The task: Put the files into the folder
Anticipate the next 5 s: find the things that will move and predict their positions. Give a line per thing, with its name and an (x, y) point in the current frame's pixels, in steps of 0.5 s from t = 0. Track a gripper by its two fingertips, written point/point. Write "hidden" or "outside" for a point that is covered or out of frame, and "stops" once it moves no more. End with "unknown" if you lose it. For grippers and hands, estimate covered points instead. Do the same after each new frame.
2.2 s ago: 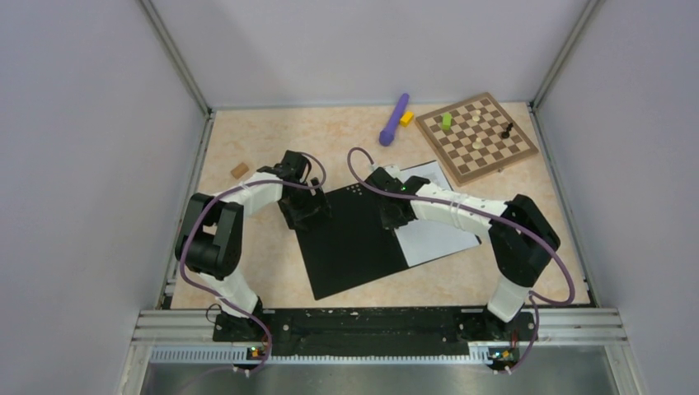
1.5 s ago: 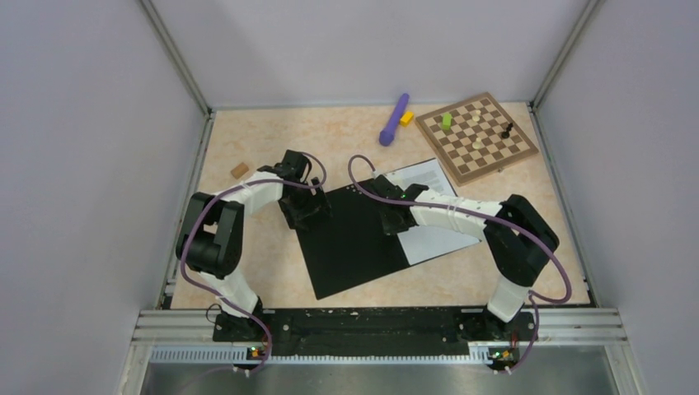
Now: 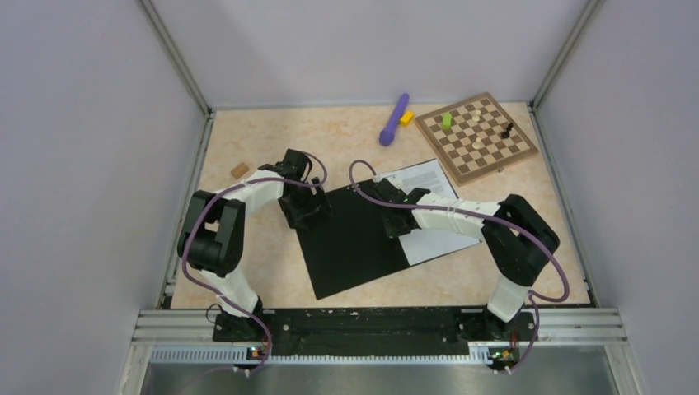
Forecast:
teal folder with black interior: (382, 227) (382, 227) (382, 227) (382, 227) (380, 226) (367, 223) (359, 223) (361, 223) (363, 220) stops
white printed paper sheet: (427, 213) (427, 213) (427, 213) (427, 213) (425, 214) (412, 220) (404, 224) (406, 223) (407, 219) stops
robot's left gripper: (308, 228)/(331, 216) (308, 228)/(331, 216) (292, 229)/(317, 216) (292, 257)/(314, 240) (303, 251)/(323, 233) (290, 226)/(310, 210) (270, 225)/(292, 209) (265, 243)/(287, 226) (276, 240)/(295, 222) (284, 236)/(301, 217) (281, 219)/(298, 200)
robot's right gripper: (395, 232)/(396, 232) (384, 222)/(402, 218) (434, 193)/(457, 196) (455, 199)/(477, 208) (443, 196)/(463, 204) (430, 212)/(448, 222) (433, 223)/(452, 232) (433, 234)/(453, 243) (428, 223)/(446, 234) (435, 222)/(454, 231) (397, 200)/(412, 201)

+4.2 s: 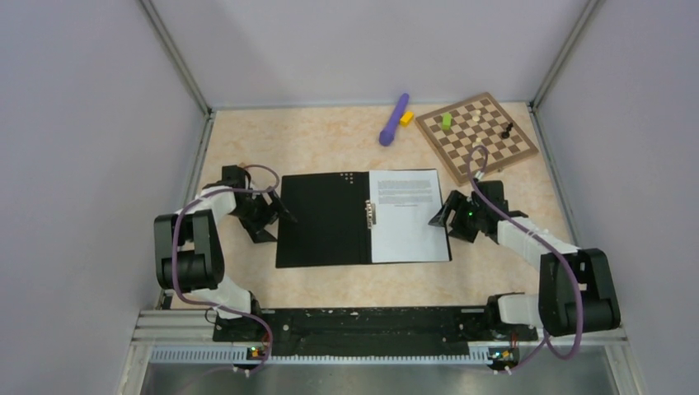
teal folder with black interior: (363, 218) (365, 219) (366, 219) (366, 219) (366, 219) (365, 218) (365, 217) (368, 208) (380, 214) (376, 213) (372, 212)
white printed paper sheet: (407, 216) (410, 218) (411, 218) (411, 218) (411, 218) (411, 217) (411, 215) (415, 206) (426, 211) stops
robot's left gripper: (277, 239)/(296, 220) (283, 228)/(301, 210) (277, 212)/(295, 194) (276, 213)/(294, 195) (275, 215)/(293, 197) (275, 219)/(294, 201) (276, 224)/(295, 206) (278, 228)/(297, 211) (281, 226)/(300, 209) (291, 222)/(306, 205) (302, 205)/(303, 204)
robot's right gripper: (430, 222)/(448, 233) (439, 219)/(460, 228) (371, 212)/(383, 212) (366, 213)/(373, 213) (367, 214)/(372, 213) (370, 213)/(371, 213) (370, 209)/(370, 209) (372, 202)/(373, 202) (385, 204)/(386, 204) stops

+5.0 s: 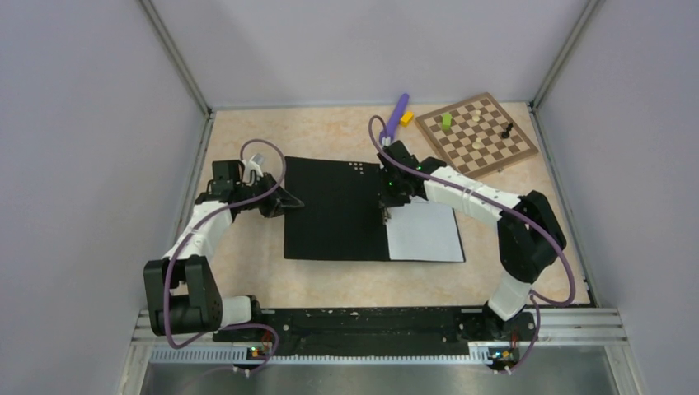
teal folder with black interior: (371, 212) (357, 219) (356, 215) (385, 223) (410, 237) (427, 250) (430, 253) (417, 241) (368, 214) stops
white printed paper sheet: (423, 214) (399, 224) (386, 223) (407, 233) (421, 246) (433, 257) (436, 261) (433, 259) (378, 220) (373, 220) (372, 220)
robot's left gripper: (302, 205)/(303, 204) (293, 207)/(293, 207) (304, 191)/(304, 191) (338, 184)/(352, 183) (384, 199)/(398, 198) (419, 211)/(433, 212) (414, 203)/(420, 204) (379, 188)/(379, 188) (330, 169)/(330, 169) (324, 168)/(343, 171) (373, 189)/(394, 189)
robot's right gripper: (382, 205)/(382, 205) (363, 210)/(387, 212) (420, 197)/(446, 205) (433, 215)/(460, 225) (443, 224)/(468, 237) (445, 225)/(470, 238) (458, 225)/(483, 240) stops

